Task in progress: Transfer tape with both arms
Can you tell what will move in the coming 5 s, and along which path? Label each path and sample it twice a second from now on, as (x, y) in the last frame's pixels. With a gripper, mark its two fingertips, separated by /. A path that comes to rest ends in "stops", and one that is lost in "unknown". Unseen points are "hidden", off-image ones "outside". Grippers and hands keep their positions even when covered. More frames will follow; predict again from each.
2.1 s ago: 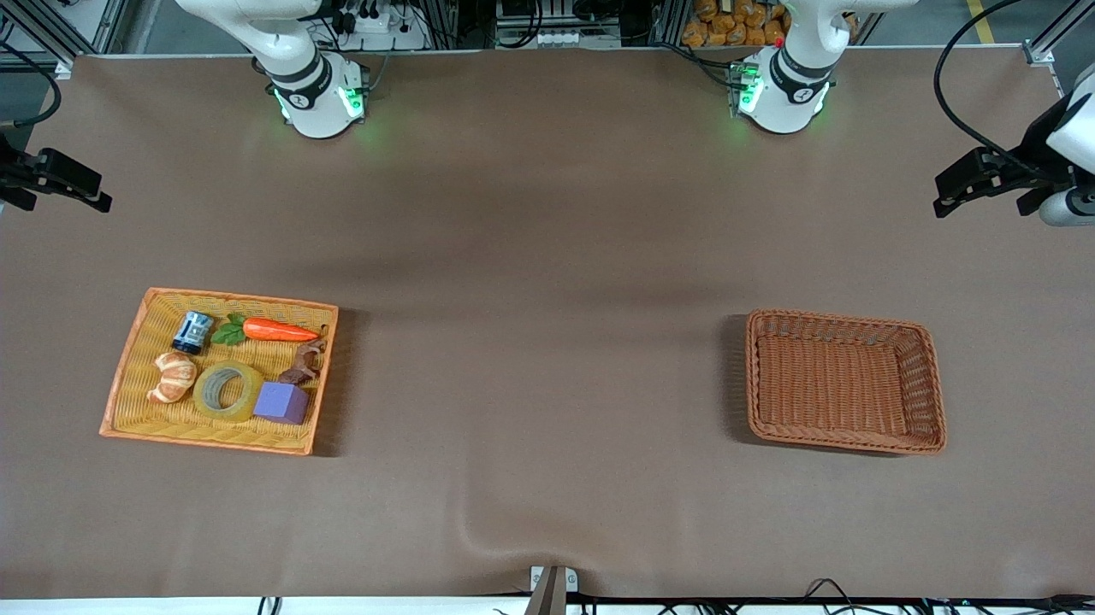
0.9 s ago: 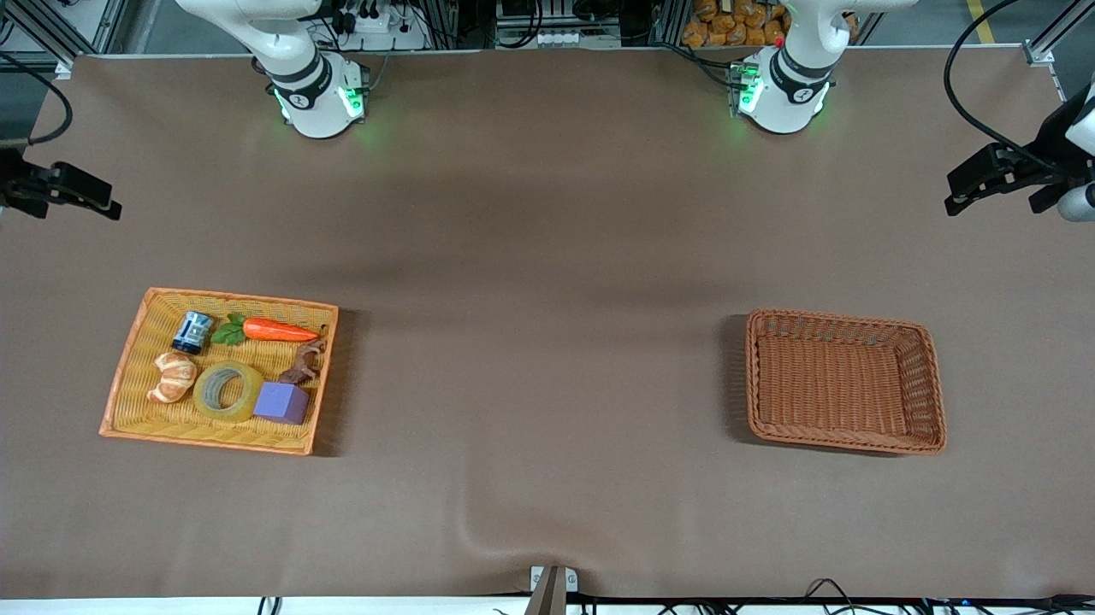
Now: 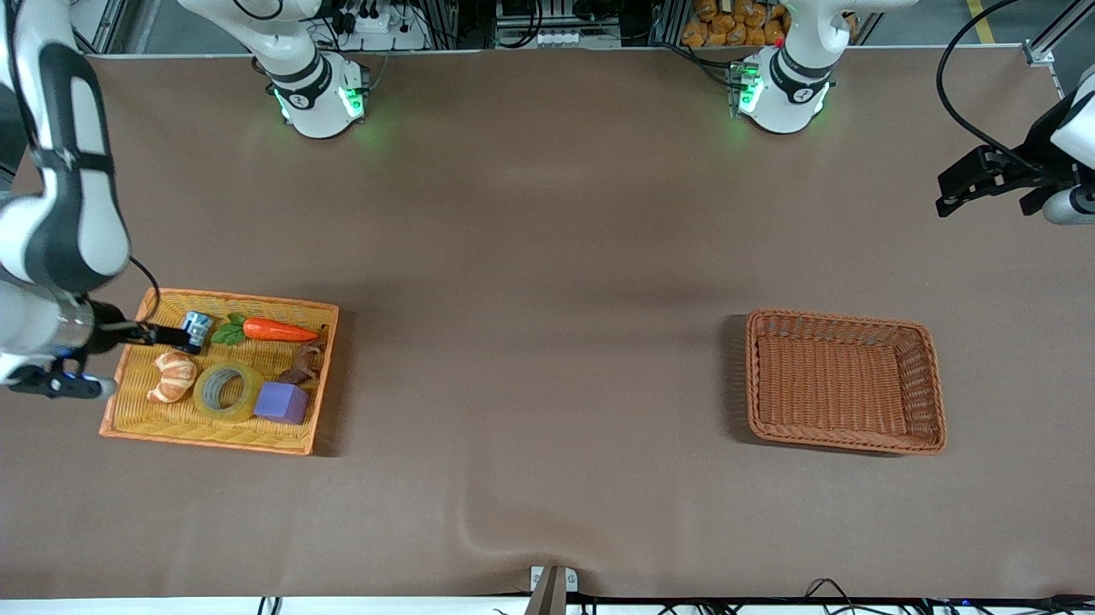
yellow tape roll: (228, 391) (228, 391) (228, 391) (228, 393) (203, 384) (301, 364) (412, 344) (505, 328) (543, 331) (556, 331) (556, 331)
robot's left gripper: (942, 211)/(1020, 208) (929, 214)/(1005, 212) (928, 220)/(1003, 218) (928, 222)/(1003, 220) (925, 226)/(1000, 223) (924, 229)/(998, 227) (921, 249)/(994, 247) (917, 261)/(988, 259) (917, 263)/(988, 261) (862, 284)/(927, 285) (705, 322)/(761, 319)
robot's right gripper: (133, 334)/(184, 339) (173, 384)/(219, 389) (186, 390)/(225, 393) (201, 392)/(212, 393) (174, 385)/(186, 385) (191, 372)/(204, 370) (380, 336)/(391, 338) (489, 320)/(500, 322) (527, 326)/(542, 328) (487, 332)/(534, 338) (321, 348)/(375, 348)

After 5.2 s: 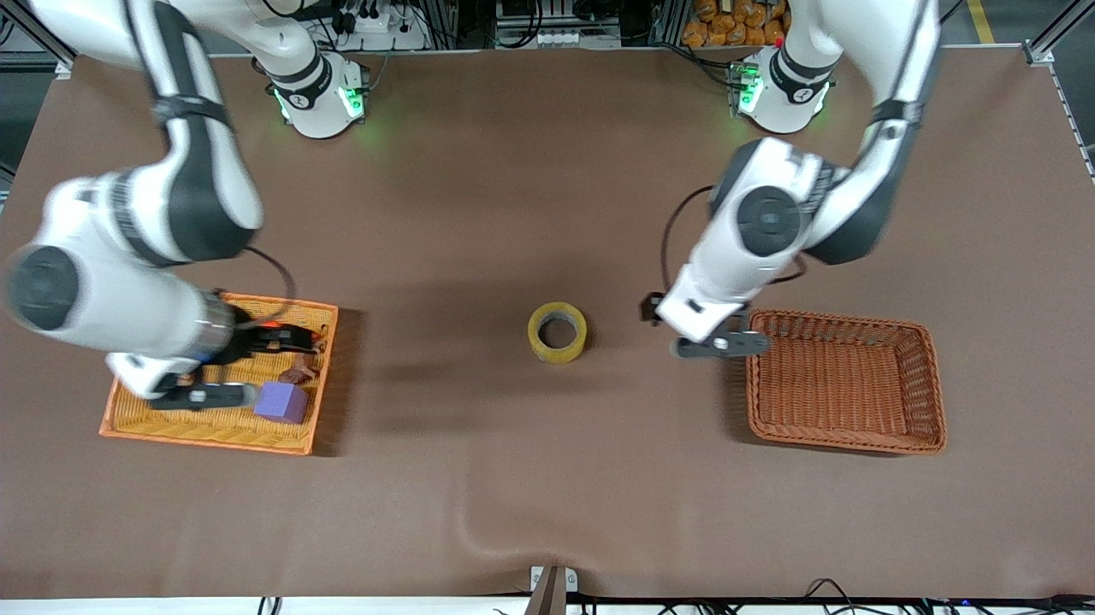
yellow tape roll: (556, 331) (556, 331) (556, 331) (556, 331) (554, 333) (645, 366) (838, 379) (833, 381) (828, 383) stops
robot's left gripper: (655, 320)/(709, 317) (587, 316)/(635, 311) (570, 320)/(616, 317) (557, 325)/(595, 321) (573, 329)/(584, 327) (662, 358)/(674, 354) (864, 379)/(878, 378) (842, 387)/(859, 387) (856, 398)/(910, 399) (922, 359)/(992, 359) (957, 290)/(1034, 289)
robot's right gripper: (254, 350)/(310, 347) (118, 292)/(185, 287) (72, 255)/(141, 250) (63, 233)/(131, 231) (73, 236)/(140, 234) (73, 234)/(138, 233) (76, 225)/(142, 226) (70, 225)/(139, 225) (67, 226)/(137, 225) (79, 228)/(149, 226) (76, 229)/(145, 227)

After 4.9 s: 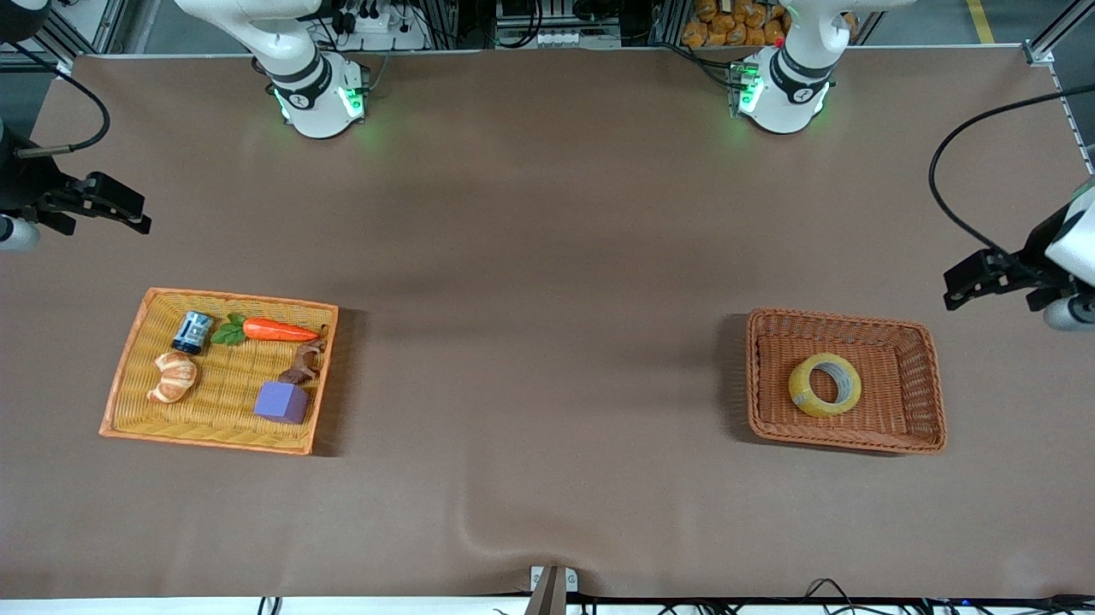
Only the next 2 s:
robot's left gripper: (952, 303)/(1028, 303) (954, 258)/(1034, 258) (951, 250)/(1030, 250) (955, 232)/(1036, 232) (954, 225)/(1034, 224)

